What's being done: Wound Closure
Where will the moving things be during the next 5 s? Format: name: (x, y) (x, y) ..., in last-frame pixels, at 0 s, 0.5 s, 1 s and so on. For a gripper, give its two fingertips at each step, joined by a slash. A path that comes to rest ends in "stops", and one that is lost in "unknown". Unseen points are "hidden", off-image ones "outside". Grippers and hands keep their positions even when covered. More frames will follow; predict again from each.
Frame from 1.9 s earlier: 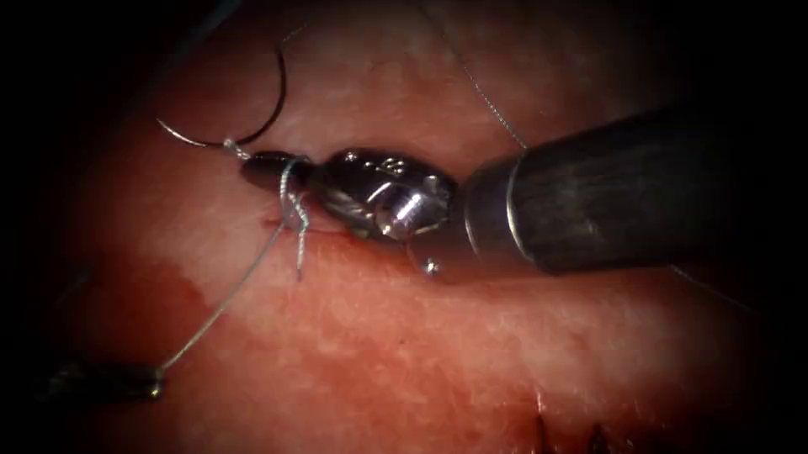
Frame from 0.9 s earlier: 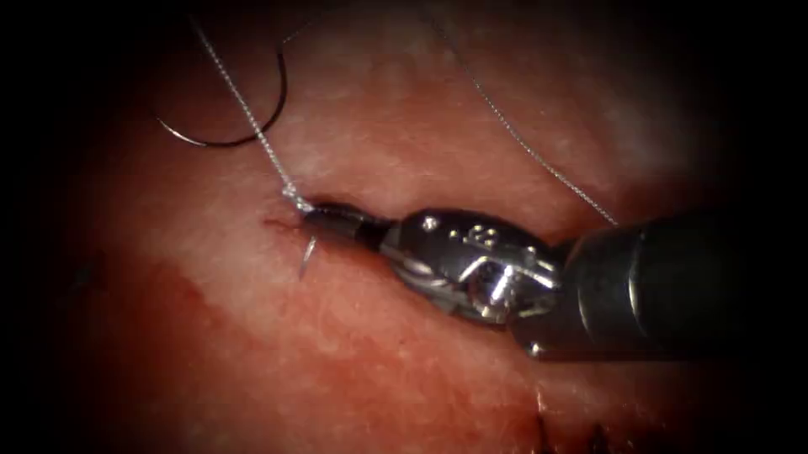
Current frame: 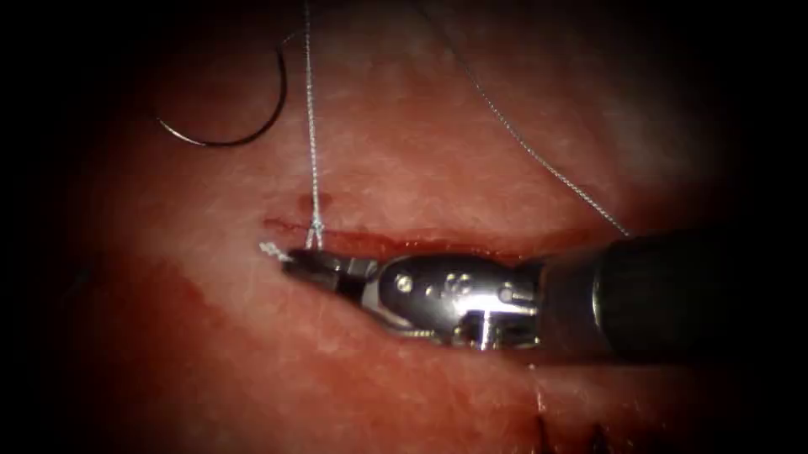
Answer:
blue-gray suture thread: (398, 132) (391, 130) (394, 134) (396, 139) (399, 145) (409, 150) (425, 153) (406, 146) (387, 135) (375, 131) (364, 128)
short suture tail piece: (289, 259) (259, 260) (263, 265) (263, 280) (265, 294) (276, 307) (293, 315) stops
right gripper: (288, 253)/(283, 266) (255, 252)/(249, 266) (260, 260)/(254, 272) (260, 274)/(254, 286) (262, 288)/(257, 301) (280, 297)/(267, 324) (328, 269)/(288, 352) (341, 200)/(300, 273) (297, 168)/(259, 234) (276, 155)/(237, 219) (253, 154)/(220, 210)

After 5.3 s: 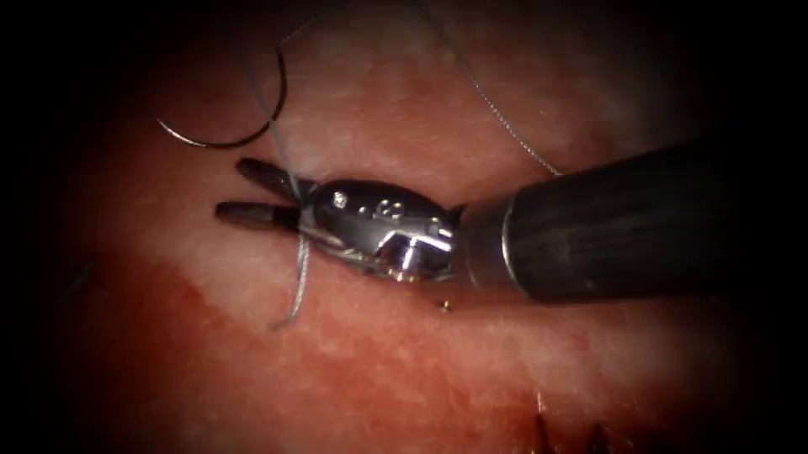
blue-gray suture thread: (361, 126) (366, 126) (366, 130) (366, 129) (356, 126) (353, 124) (407, 145) (530, 246) (447, 183) (336, 92) (354, 134)
left gripper: outside outside outside outside outside outside outside (343, 417)/(343, 444) (232, 410)/(221, 452) outside (222, 257)/(236, 377)
right gripper: (237, 164)/(216, 209) (236, 173)/(232, 184) (365, 125)/(323, 190) (289, 143)/(246, 208) (247, 144)/(202, 206) (229, 185)/(225, 197) (476, 131)/(441, 203) (645, 111)/(615, 174) (573, 131)/(541, 198) (469, 167)/(435, 240) (417, 188)/(384, 265)

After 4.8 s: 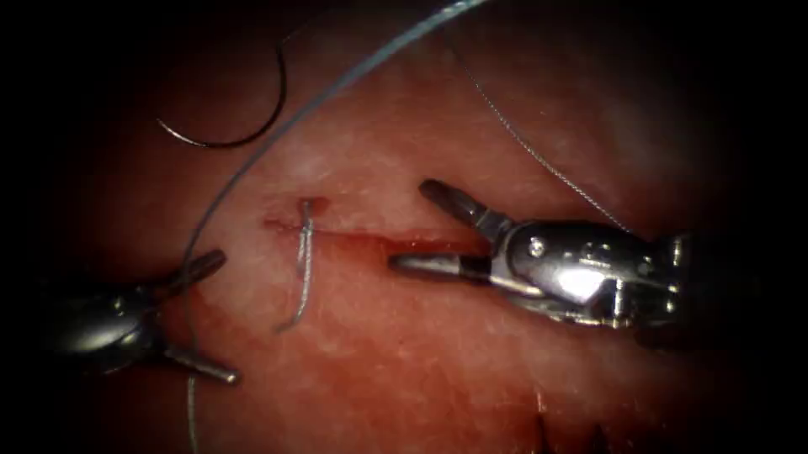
blue-gray suture thread: (328, 126) (393, 146) (338, 124) (287, 107) (285, 107) (286, 107) (280, 107) (272, 107) (265, 107) stops
short suture tail piece: (297, 315) (297, 315) (297, 315) (297, 315) (297, 315) (297, 315) (294, 310) (283, 285) (274, 265) stops
left gripper: (222, 257)/(236, 377) outside outside outside (267, 191)/(236, 254) (286, 299)/(280, 364) (293, 302)/(290, 362) (282, 275)/(280, 310) (273, 254)/(273, 270) (276, 259)/(276, 275) (280, 263)/(280, 281)
right gripper: (422, 185)/(389, 262) (409, 192)/(376, 269) (394, 199)/(362, 276) (385, 205)/(353, 283) (381, 209)/(349, 290) (385, 208)/(353, 289) (377, 211)/(348, 293) (350, 233)/(334, 314) (322, 247)/(315, 327) (289, 234)/(283, 309) (256, 221)/(250, 291)

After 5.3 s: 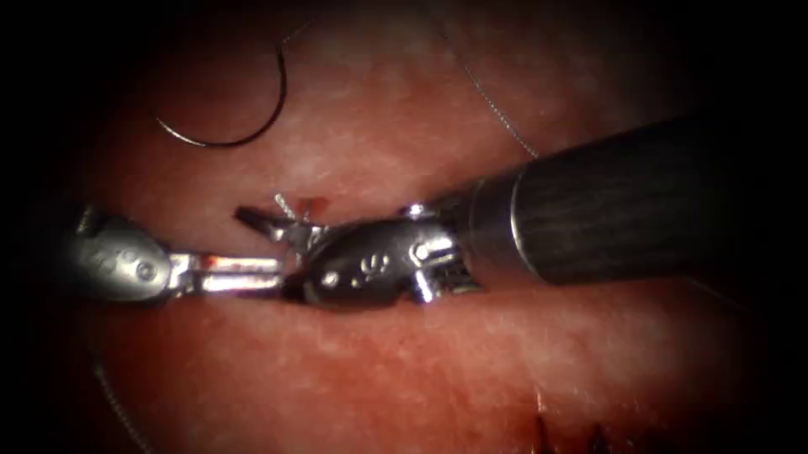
curved suture needle: (240, 113) (240, 113) (240, 113) (240, 113) (240, 113) (240, 113) (240, 113) (240, 113) (241, 116) (253, 119) (326, 160)
blue-gray suture thread: (259, 107) (259, 107) (260, 106) (263, 104) (270, 107) (268, 107) (268, 107) (268, 107) (269, 107) (280, 105) (309, 86)
short suture tail piece: (274, 271) (277, 272) (252, 287) (196, 305) (94, 296) (97, 295) (105, 298) stops
left gripper: (282, 266)/(282, 284) (284, 267)/(284, 285) (257, 284)/(257, 302) (195, 307)/(194, 324) (100, 285)/(99, 316) outside (218, 92)/(234, 170) (218, 108)/(232, 182) (220, 132)/(228, 180) (228, 148)/(229, 167) (289, 189)/(294, 205)
right gripper: (236, 213)/(231, 280) (222, 207)/(219, 276) (227, 206)/(222, 282) (275, 214)/(265, 298) (415, 231)/(400, 318) (421, 228)/(406, 315) (426, 222)/(409, 310) (422, 220)/(405, 308) (417, 221)/(399, 310) (419, 186)/(388, 277) (442, 143)/(412, 222)

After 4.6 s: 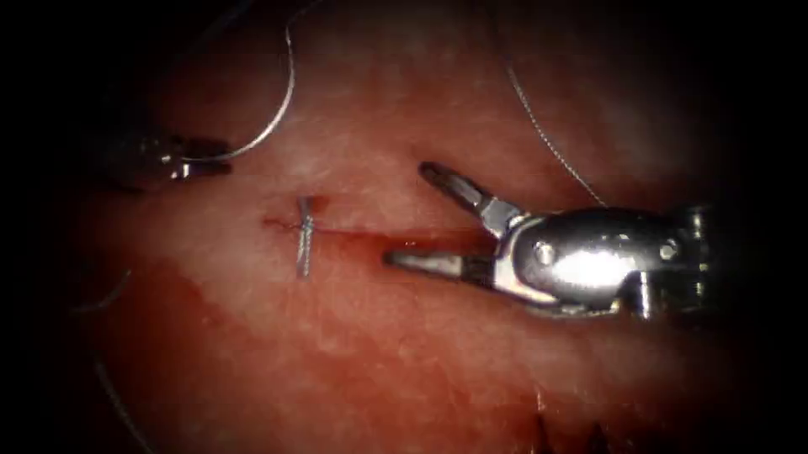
curved suture needle: (259, 119) (343, 170) (370, 205) (395, 227) (402, 220) (394, 241) (369, 249) (343, 256) (360, 240) (368, 245) (374, 250)
blue-gray suture thread: (284, 103) (316, 82) (386, 107) (437, 125) (400, 120) (360, 124) (391, 144) (423, 164) (423, 164) (458, 174) (477, 182)
left gripper: (230, 148)/(231, 168) (304, 199)/(309, 214) (324, 227)/(328, 246) (333, 239)/(343, 294) (327, 195)/(346, 351) (356, 179)/(352, 324) (369, 223)/(364, 305) (383, 267)/(376, 286) (400, 228)/(393, 244) (416, 232)/(412, 244) (421, 220)/(418, 235)
right gripper: (422, 168)/(385, 259) (447, 136)/(419, 213) (427, 175)/(414, 223) (419, 199)/(417, 224) (439, 189)/(439, 212) (431, 208)/(434, 234) (421, 216)/(422, 242) (410, 224)/(410, 251) (424, 146)/(389, 238) (423, 106)/(378, 223) (384, 146)/(365, 202)

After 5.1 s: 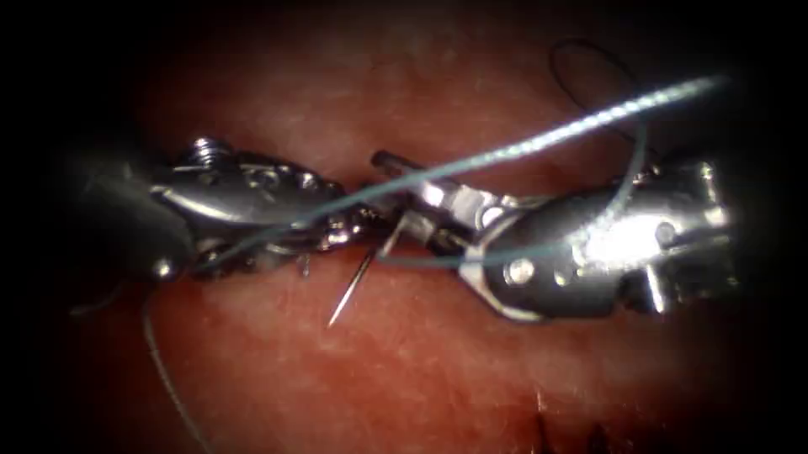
curved suture needle: (375, 251) (409, 207) (399, 190) (379, 180) (360, 175) (349, 190) (343, 219) (347, 252) (352, 261) (357, 270) (363, 247)
blue-gray suture thread: (480, 183) (485, 225) (478, 226) (469, 216) (457, 207) (438, 200) (427, 204) (431, 220) (441, 228) (451, 236) (454, 226)
left gripper: (422, 217)/(419, 232) (358, 262)/(391, 341) (354, 277)/(392, 361) (365, 284)/(402, 359) (373, 288)/(408, 354) (369, 275)/(403, 341) (358, 267)/(393, 330) (346, 267)/(381, 328) (345, 270)/(377, 333) (344, 273)/(374, 338) (347, 266)/(376, 330)
right gripper: (375, 158)/(362, 198) (398, 124)/(392, 156) (383, 116)/(379, 143) (357, 114)/(356, 138) (334, 116)/(334, 137) (320, 133)/(321, 155) (314, 164)/(314, 185) (319, 201)/(317, 220) (323, 213)/(322, 233) (328, 226)/(326, 246) (335, 201)/(333, 221)

